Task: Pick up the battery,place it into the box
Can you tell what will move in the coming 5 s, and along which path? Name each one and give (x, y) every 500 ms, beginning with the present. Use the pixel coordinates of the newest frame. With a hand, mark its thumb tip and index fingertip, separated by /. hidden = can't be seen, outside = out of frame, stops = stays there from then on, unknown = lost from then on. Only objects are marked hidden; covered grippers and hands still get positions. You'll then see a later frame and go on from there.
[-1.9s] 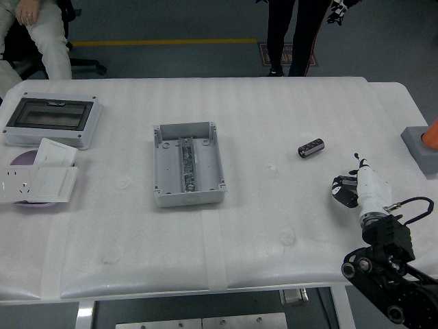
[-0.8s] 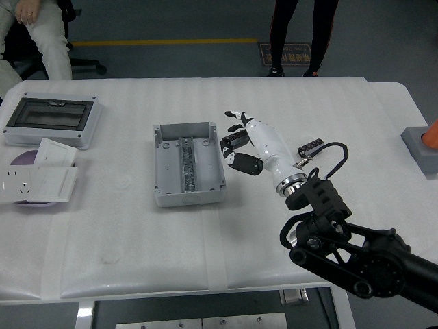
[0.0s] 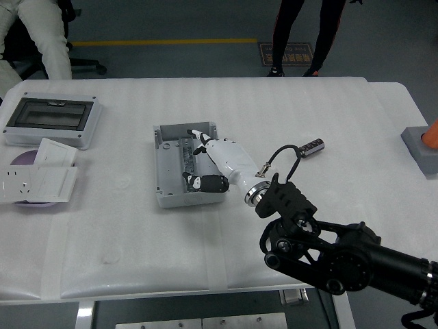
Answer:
slim black cylindrical battery: (311, 148) hidden (311, 148) (311, 148) (311, 148) (311, 148) (311, 147) (306, 144) (251, 133) (209, 149) (188, 167)
white five-fingered robot hand: (183, 173)/(188, 131) (256, 140)/(272, 101) (304, 144)/(326, 109) (294, 153)/(316, 121) (293, 156)/(316, 124) (294, 155)/(315, 127) (300, 153)/(313, 132) (295, 149)/(305, 134) (242, 140)/(250, 122) (204, 161)/(205, 133) (185, 172)/(186, 124)
gloved human hand on the right: (350, 1)/(361, 3) (356, 2)/(366, 4) outside (335, 3)/(345, 6) (332, 8)/(333, 17) (338, 39)/(335, 52) (356, 51)/(373, 57) (350, 72)/(359, 83) (339, 72)/(347, 88) stops

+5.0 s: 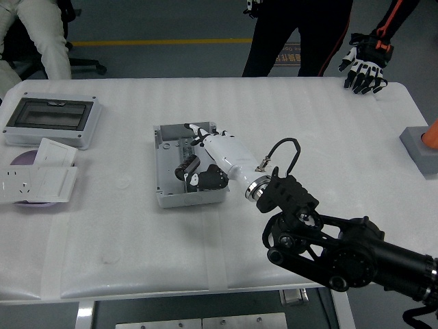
thick dark brown cylindrical battery: (211, 176) (211, 176) (211, 176) (211, 176) (211, 176) (211, 176) (211, 176) (211, 176) (207, 174) (206, 153) hidden
slim black cylindrical battery: (188, 167) (190, 179) (190, 179) (190, 179) (190, 179) (190, 179) (190, 179) (190, 179) (190, 180) (188, 162) hidden
white five-fingered robot hand: (184, 173)/(184, 125) (205, 154)/(218, 106) (289, 121)/(317, 82) (309, 119)/(340, 85) (408, 88)/(437, 62) (429, 114)/(437, 86) (421, 96)/(437, 71) (414, 90)/(426, 65) (422, 99)/(416, 68) (425, 85)/(417, 70) (394, 97)/(402, 79)
gloved human hand on the left: (260, 10)/(254, 18) (261, 12)/(256, 20) (261, 9)/(256, 17) (266, 10)/(261, 18) (269, 14)/(264, 23) (244, 38)/(237, 53) (223, 109)/(212, 129) (211, 159)/(200, 181) (210, 167)/(200, 188) (212, 142)/(201, 165) (245, 133)/(236, 152)
gloved human hand on the right: (340, 69)/(346, 88) (338, 68)/(346, 88) (345, 63)/(348, 83) (355, 71)/(359, 86) (350, 84)/(350, 101) (348, 84)/(351, 101) (344, 83)/(352, 100) (340, 73)/(348, 88) (338, 54)/(344, 68) (340, 49)/(347, 63) (333, 52)/(345, 67)

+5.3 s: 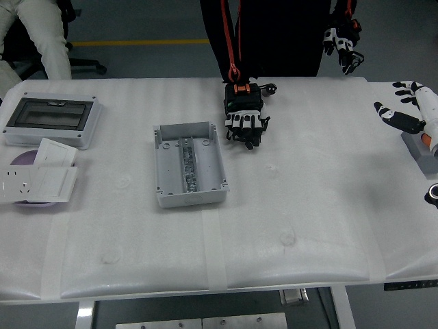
thick dark brown cylindrical battery: hidden hidden hidden hidden (359, 149) (361, 154) (361, 154) (362, 154) (362, 155) (360, 158) (357, 161)
slim black cylindrical battery: hidden (255, 122) (265, 127) (292, 165) (295, 161) stops
white five-fingered robot hand: (374, 104)/(393, 84) (371, 110)/(390, 89) (382, 107)/(404, 85) (383, 117)/(406, 96) (340, 137)/(359, 115) (338, 149)/(353, 127) (347, 154)/(363, 133) (351, 159)/(361, 141) (358, 161)/(360, 144) (354, 162)/(353, 146) (350, 165)/(349, 149)
gloved human hand on the left: (266, 127)/(257, 145) (260, 111)/(254, 127) (254, 99)/(247, 119) (225, 88)/(218, 107) (245, 72)/(240, 87) (266, 39)/(259, 50) outside (280, 0)/(273, 4) outside outside (278, 0)/(271, 4)
gloved human hand on the right: (328, 53)/(344, 69) (261, 89)/(264, 107) (281, 102)/(286, 115) (318, 111)/(328, 123) (314, 72)/(317, 88) (325, 42)/(325, 58) (369, 52)/(366, 67) (331, 28)/(327, 41) (345, 21)/(344, 32) (335, 14)/(334, 27) (343, 16)/(343, 28)

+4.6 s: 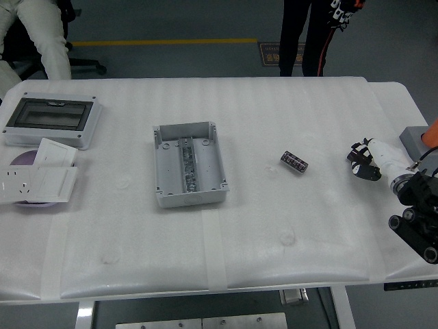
thick dark brown cylindrical battery: (359, 158) (357, 162) (357, 164) (358, 163) (359, 163) (359, 164) (330, 147) (253, 144) (205, 152) (192, 154) (208, 162)
white five-fingered robot hand: (353, 162)/(352, 147) (350, 166)/(348, 150) (347, 165)/(347, 154) (343, 168)/(348, 152) (343, 169)/(349, 153) (348, 166)/(348, 154) (321, 148)/(316, 135) (243, 149)/(237, 132) (195, 158)/(186, 140) (183, 163)/(173, 144) (229, 161)/(232, 131)
gloved human hand on the left: outside (278, 0)/(271, 4) (276, 5)/(271, 13) (282, 13)/(274, 24) (281, 18)/(272, 30) (279, 19)/(269, 32) (279, 17)/(270, 31) (279, 15)/(270, 30) (279, 14)/(270, 28) (281, 12)/(271, 25) (281, 7)/(272, 20)
gloved human hand on the right: (331, 12)/(329, 26) (346, 17)/(346, 28) (339, 33)/(337, 48) (345, 52)/(345, 65) (345, 60)/(345, 72) (347, 59)/(347, 70) (344, 59)/(345, 69) (342, 57)/(343, 68) (348, 59)/(355, 75) (353, 79)/(369, 102) (346, 124)/(361, 147)

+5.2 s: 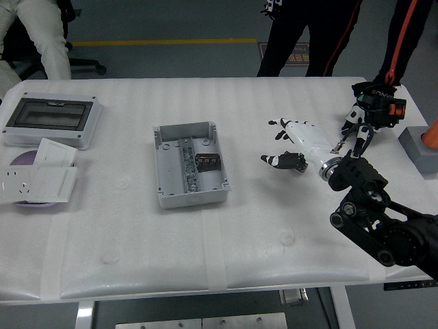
thick dark brown cylindrical battery: (208, 162) (205, 145) (205, 151) stops
white five-fingered robot hand: (261, 157)/(268, 123) (281, 170)/(294, 138) (280, 173)/(293, 142) (281, 171)/(289, 149) (289, 167)/(291, 151) (291, 165)/(289, 150) (291, 164)/(287, 150) (286, 166)/(286, 147) (279, 168)/(290, 137) (281, 172)/(294, 134) (286, 170)/(293, 143)
gloved human hand on the right: (344, 134)/(356, 156) (357, 60)/(362, 72) (391, 99)/(411, 111) stops

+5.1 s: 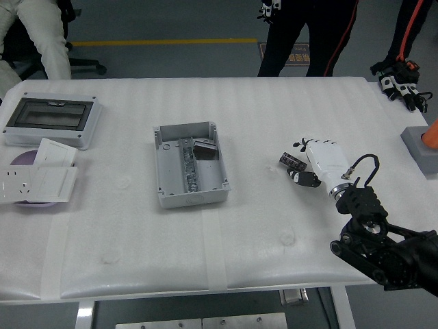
slim black cylindrical battery: (293, 162) (294, 159) (292, 156) (277, 160) (279, 163) (279, 166) (279, 165) (279, 165) (279, 164) (278, 162) (277, 160)
white five-fingered robot hand: (287, 169)/(293, 145) (293, 165)/(292, 151) (292, 161)/(292, 147) (256, 141)/(254, 128) (268, 146)/(266, 134) (264, 167)/(270, 140) (260, 175)/(273, 134) (266, 177)/(276, 143) (274, 173)/(277, 154) (279, 167)/(278, 155) (278, 164)/(276, 152)

